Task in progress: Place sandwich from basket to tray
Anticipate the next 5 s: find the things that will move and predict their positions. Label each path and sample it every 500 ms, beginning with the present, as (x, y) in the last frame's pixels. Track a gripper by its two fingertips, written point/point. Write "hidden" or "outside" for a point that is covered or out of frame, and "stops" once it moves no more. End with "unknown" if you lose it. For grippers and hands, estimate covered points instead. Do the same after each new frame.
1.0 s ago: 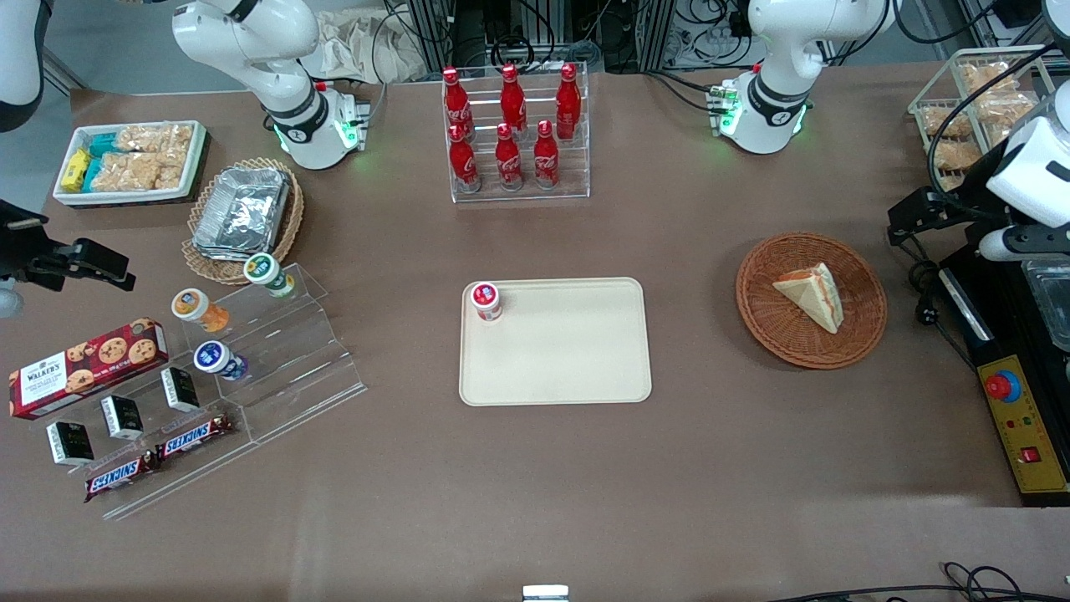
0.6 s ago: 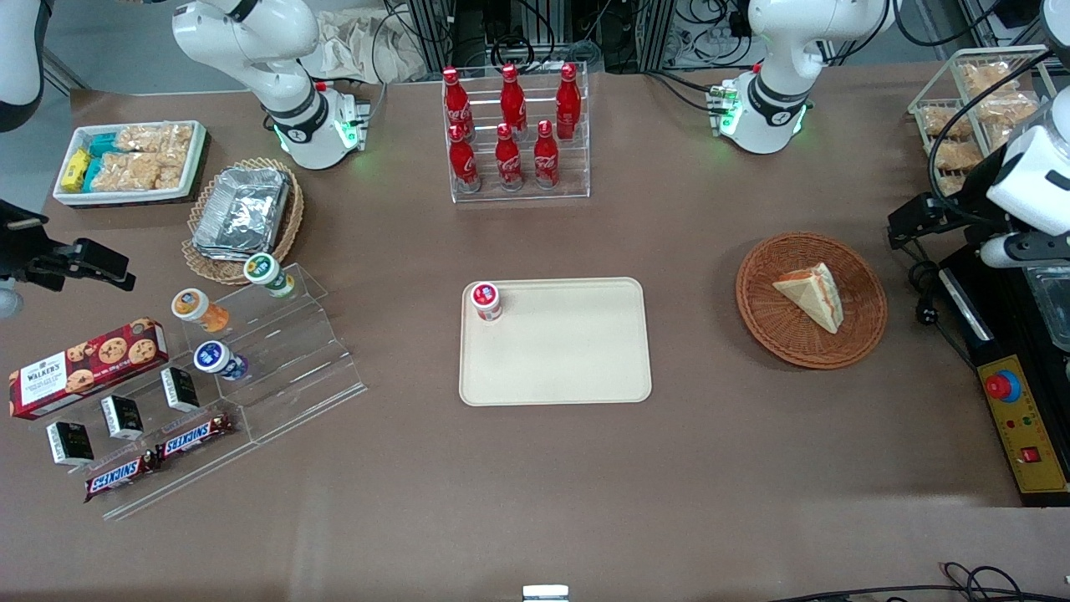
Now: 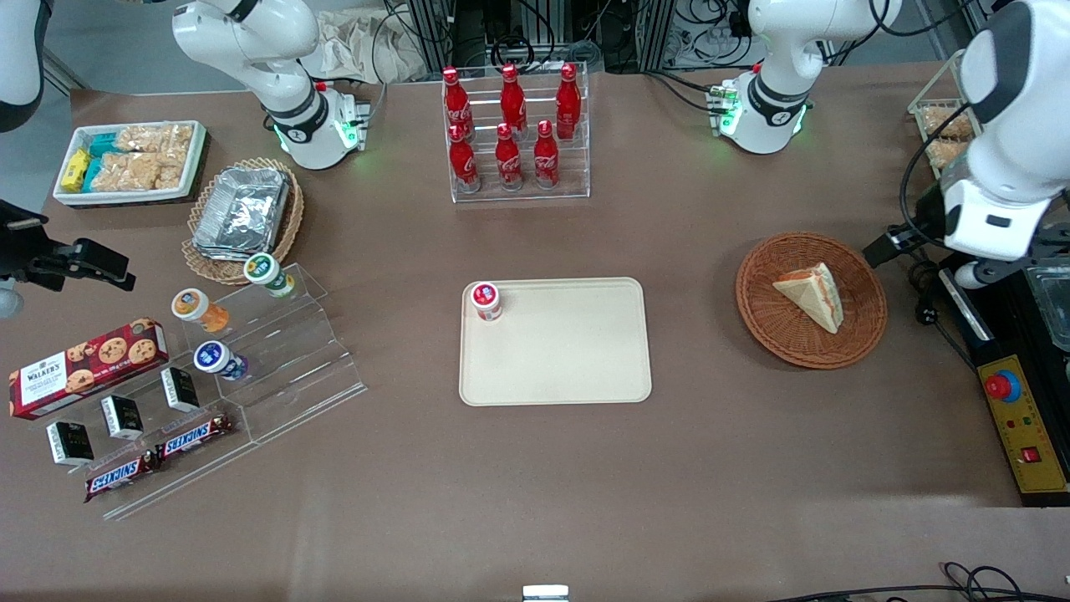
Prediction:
gripper: (874, 263)/(927, 237) (835, 267)/(874, 237) (821, 281)/(852, 250) (819, 288)/(847, 257) (814, 291)/(840, 261) (814, 296)/(838, 265) (814, 298)/(836, 265) (804, 296)/(826, 265) (810, 293)/(819, 280) (825, 284)/(832, 277) (809, 251)/(822, 247)

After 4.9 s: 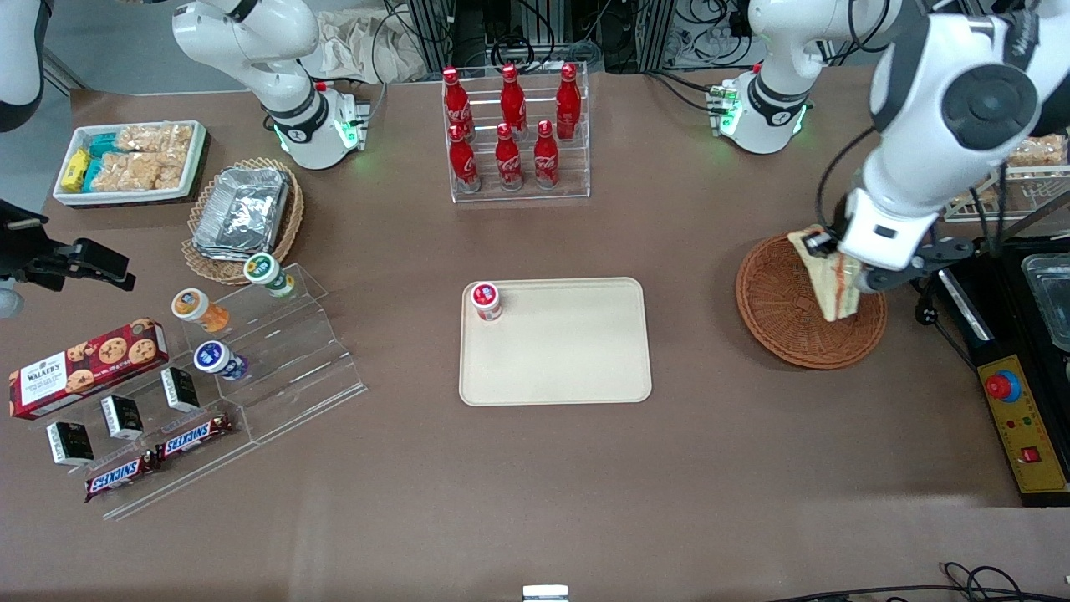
triangular sandwich: (829, 274) (713, 298) (646, 332) (627, 343) (623, 344) stops
gripper: (823, 255)/(835, 250) (706, 268)/(719, 267) (645, 308)/(656, 308) (624, 324)/(634, 324) (615, 326)/(625, 325) (608, 332)/(628, 331) (594, 346)/(640, 342) (631, 335)/(684, 322) (727, 308)/(787, 292) (871, 264)/(938, 256) (924, 233)/(993, 226)

